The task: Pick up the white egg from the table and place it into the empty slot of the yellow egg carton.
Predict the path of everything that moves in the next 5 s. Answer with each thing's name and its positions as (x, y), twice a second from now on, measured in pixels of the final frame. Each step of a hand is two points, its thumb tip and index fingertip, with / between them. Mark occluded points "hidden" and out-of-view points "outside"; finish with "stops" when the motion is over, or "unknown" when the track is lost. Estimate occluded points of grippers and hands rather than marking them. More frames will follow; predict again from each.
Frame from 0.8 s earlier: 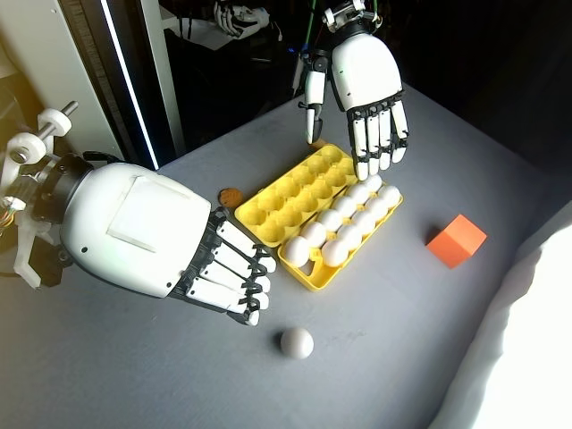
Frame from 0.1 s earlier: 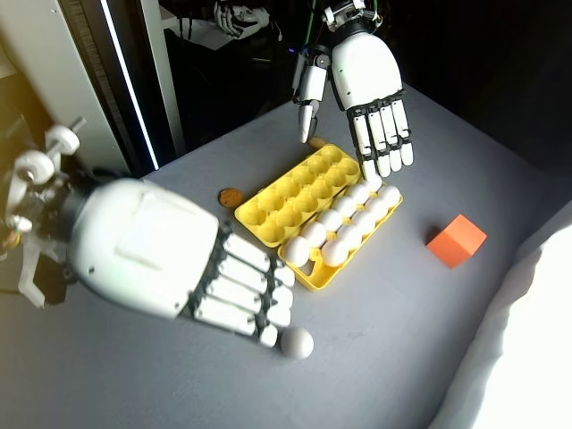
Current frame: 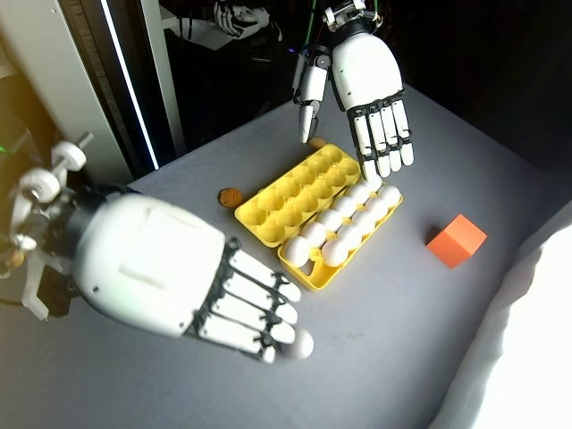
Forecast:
left robot hand: (223, 263)/(298, 296) (277, 306)/(349, 330) (288, 326)/(355, 352) (290, 328)/(355, 355) (292, 331)/(355, 358) (292, 332)/(349, 356) (289, 333)/(337, 353) (287, 334)/(325, 350) (286, 334)/(317, 347) (299, 309)/(329, 319) (320, 268)/(351, 274)

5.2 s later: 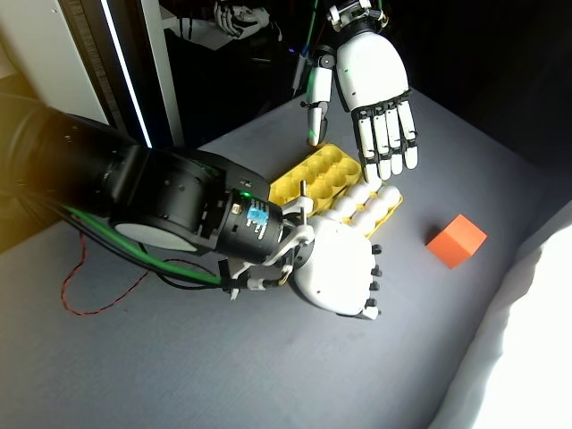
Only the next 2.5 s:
left robot hand: (329, 251)/(360, 256) (317, 251)/(349, 249) (311, 246)/(341, 243) (309, 245)/(342, 242) (302, 243)/(339, 245) (280, 229)/(344, 235)

